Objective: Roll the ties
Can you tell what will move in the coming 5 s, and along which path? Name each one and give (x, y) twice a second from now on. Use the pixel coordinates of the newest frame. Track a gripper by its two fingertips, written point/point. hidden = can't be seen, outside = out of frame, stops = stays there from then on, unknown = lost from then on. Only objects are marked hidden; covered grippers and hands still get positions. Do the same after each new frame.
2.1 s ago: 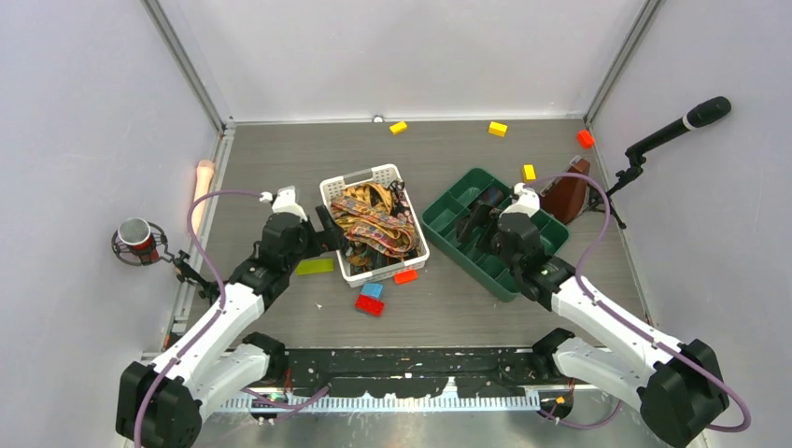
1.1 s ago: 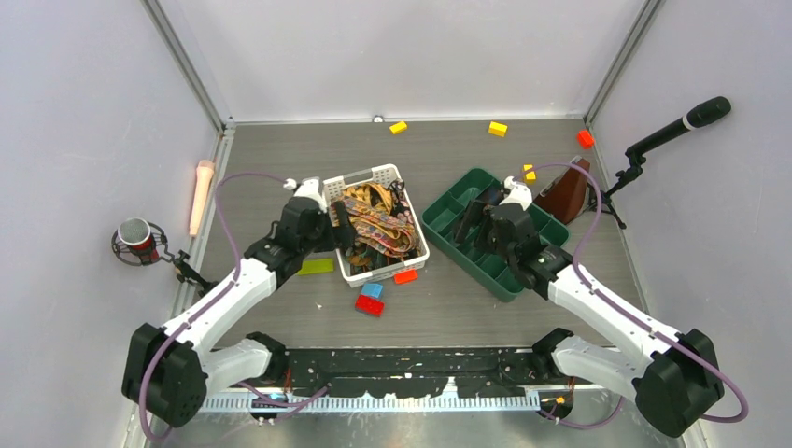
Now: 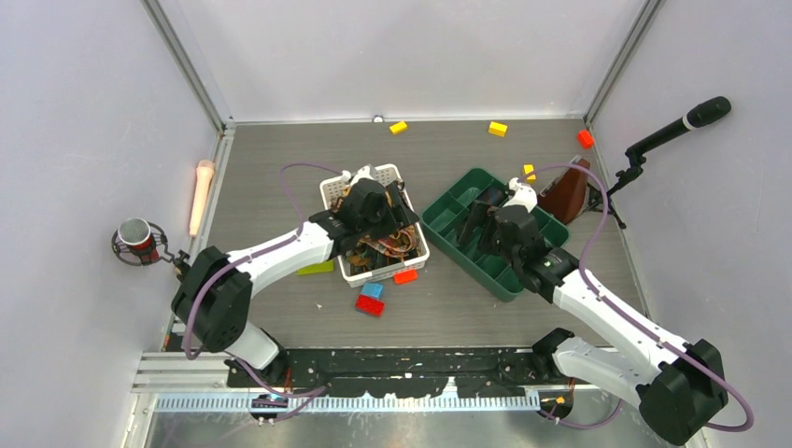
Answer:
multicolored patterned tie: (375, 225) (375, 225) (375, 225) (375, 225) (375, 225) (377, 226) (380, 222) (365, 168) (315, 159) (294, 153) (287, 164)
white basket of ties: (374, 224) (374, 224) (374, 224) (374, 224) (374, 224) (374, 224) (374, 224) (373, 224) (365, 217) (330, 183) (311, 166)
lime green block: (314, 266) (314, 266) hidden hidden hidden hidden (314, 266) (314, 266) (312, 266) (298, 267) (298, 267)
robot's left gripper: (396, 227)/(417, 217) (403, 232)/(422, 222) (408, 234)/(429, 224) (402, 243)/(423, 232) (415, 243)/(426, 238) (415, 229)/(417, 228) (402, 209)/(403, 209) (373, 87)/(375, 87) (315, 76)/(316, 76) (271, 85)/(272, 85) (270, 99)/(272, 99)
robot's right gripper: (458, 227)/(491, 235) (461, 227)/(494, 235) (462, 227)/(495, 235) (462, 229)/(495, 237) (464, 230)/(497, 238) (465, 230)/(499, 238) (465, 230)/(499, 238) (430, 250)/(458, 247) (415, 256)/(430, 253) (339, 209)/(356, 204) (357, 194)/(383, 187)

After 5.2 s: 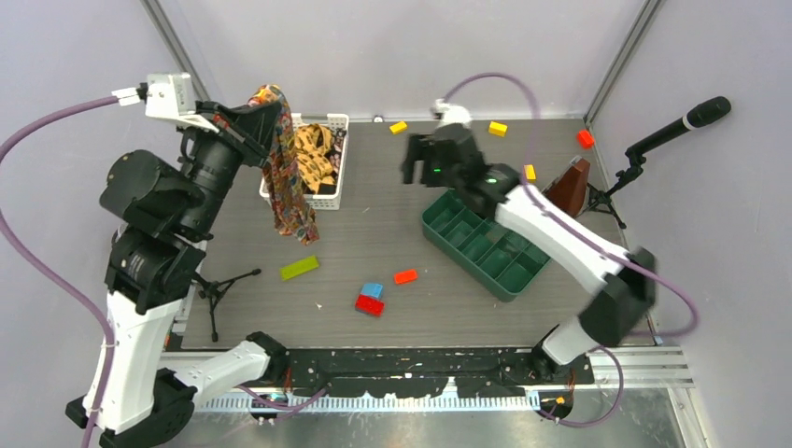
multicolored patterned tie: (285, 167) (308, 169) (322, 171) (322, 174) (329, 182) (342, 186) (348, 195) (344, 203) (342, 207) (342, 212) (348, 216)
green compartment tray: (493, 234) (492, 234) (480, 223) (448, 184) (422, 149) stops
dark rolled tie: hidden hidden (479, 191) (449, 155) (423, 123) stops
robot's left gripper: (279, 99)/(281, 99) (315, 106)/(316, 106) (321, 105)/(322, 105) (321, 110)/(322, 110) (331, 117)/(333, 117) (345, 126)/(346, 125) (346, 136)/(347, 135) (340, 144)/(341, 143) (335, 148)/(337, 148) (335, 152)/(336, 151) (337, 158)/(338, 157)
robot's right gripper: (404, 169)/(435, 169) (517, 238)/(548, 257) (512, 262)/(540, 284) (454, 189)/(474, 208) (459, 177)/(488, 188) (415, 195)/(443, 187) (360, 187)/(388, 173) (337, 184)/(365, 169) (331, 176)/(360, 162) (324, 183)/(351, 165) (322, 186)/(356, 169)

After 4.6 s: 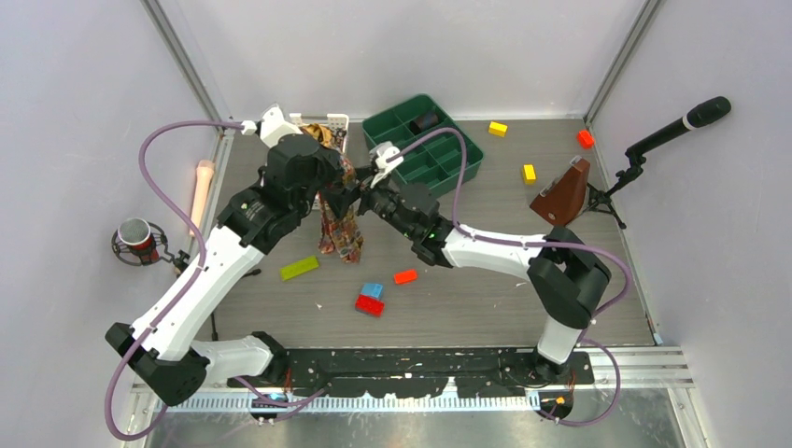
multicolored patterned tie: (342, 214) (350, 217) (349, 217) (348, 217) (350, 213) (352, 207) (346, 200) (367, 206) (420, 256) (427, 266) (428, 269)
robot's left gripper: (336, 153)/(337, 152) (335, 159)/(336, 158) (332, 159)/(333, 158) (331, 159)/(333, 158) (331, 159)/(332, 158) (331, 161)/(332, 160) (328, 165)/(329, 164) (326, 181)/(351, 165) (333, 211)/(362, 196) (338, 250)/(366, 237) (349, 268)/(371, 260)
robot's right gripper: (320, 190)/(348, 170) (331, 180)/(365, 167) (334, 192)/(366, 175) (337, 190)/(370, 173) (340, 189)/(373, 172) (351, 184)/(377, 172) (366, 183)/(367, 183) (402, 176)/(403, 176) (462, 206)/(463, 206) (477, 225)/(478, 225) (478, 231)/(479, 231)

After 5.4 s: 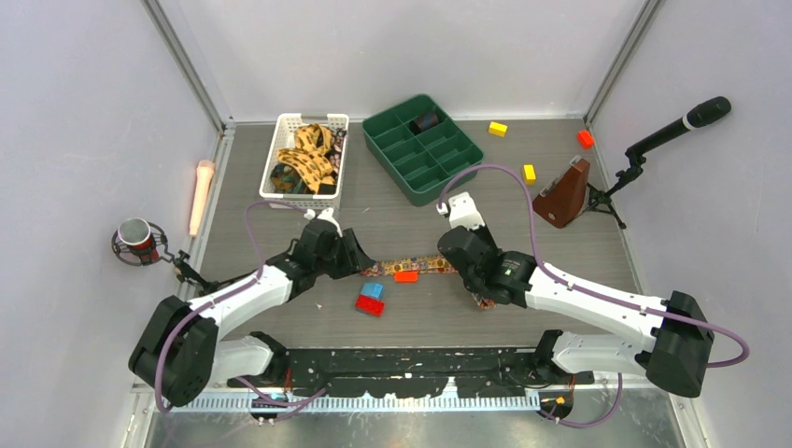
multicolored patterned tie: (428, 269) (428, 269) (428, 269) (428, 269) (451, 241) (452, 243) (434, 249) (425, 246) stops
robot's left gripper: (358, 267)/(371, 262) (348, 273)/(367, 268) (353, 272)/(368, 268) (360, 264)/(365, 263) (382, 224)/(383, 224) (407, 222)/(408, 222) (368, 207)/(369, 206) (335, 190)/(336, 190) (319, 173)/(320, 173) (317, 174)/(318, 174) (322, 176)/(325, 176)
robot's right gripper: (478, 232)/(479, 231) (478, 232)/(479, 232) (478, 233)/(479, 233) (479, 235)/(481, 234) (513, 223)/(515, 223) (552, 211)/(555, 209) (459, 255)/(492, 239) (447, 251)/(481, 242) (489, 261)/(496, 262) (488, 274)/(489, 274) (496, 274)/(498, 275)

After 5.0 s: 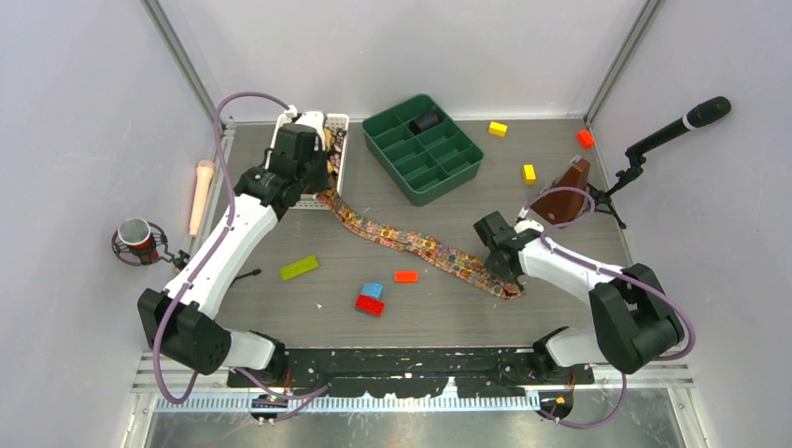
multicolored patterned tie: (421, 245) (426, 250) (429, 254) (431, 254) (460, 261) (486, 268) stops
robot's left gripper: (323, 176)/(326, 176) (321, 177)/(332, 177) (321, 179)/(332, 179) (321, 179)/(332, 179) (321, 181)/(333, 182) (320, 185)/(338, 185) (316, 186)/(338, 186) (309, 188)/(332, 188) (299, 189)/(323, 190) (294, 190)/(318, 190) (288, 192)/(313, 193)
robot's right gripper: (497, 275)/(499, 276) (507, 259)/(516, 264) (445, 254)/(459, 263) (448, 263)/(454, 266) (488, 270)/(489, 270) (517, 261)/(538, 265) (452, 250)/(461, 252) (396, 268)/(411, 264) (388, 264)/(396, 257) (397, 276)/(401, 272) (375, 253)/(375, 252)

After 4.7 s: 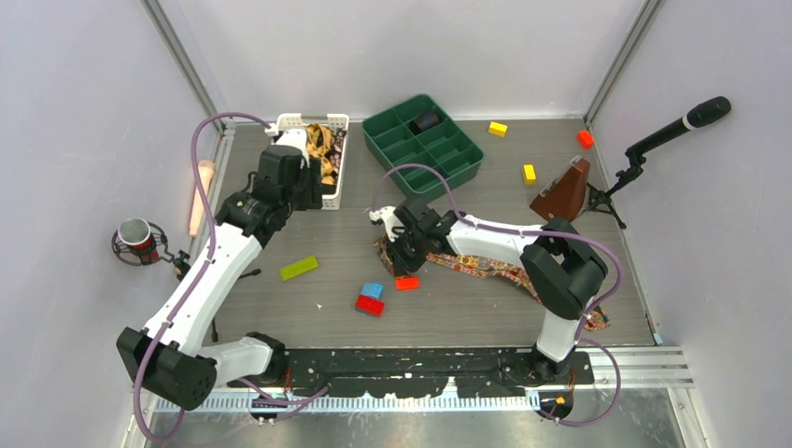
multicolored patterned tie: (489, 269) (484, 268) (481, 267) (480, 266) (478, 266) (477, 265) stops
robot's left gripper: (293, 190)/(317, 191) (285, 194)/(310, 194) (283, 196)/(309, 197) (284, 198)/(309, 198) (287, 198)/(312, 198) (289, 200)/(314, 200) (289, 203)/(314, 204) (289, 206)/(316, 207) (293, 207)/(321, 207) stops
robot's right gripper: (397, 273)/(397, 273) (366, 243)/(366, 243) (360, 227)/(363, 226) (345, 208)/(360, 203) (391, 214)/(396, 213) (377, 258)/(378, 258) (356, 229)/(357, 229) (367, 200)/(372, 199) (364, 203)/(366, 202) (358, 232)/(359, 232) (360, 238)/(366, 236)

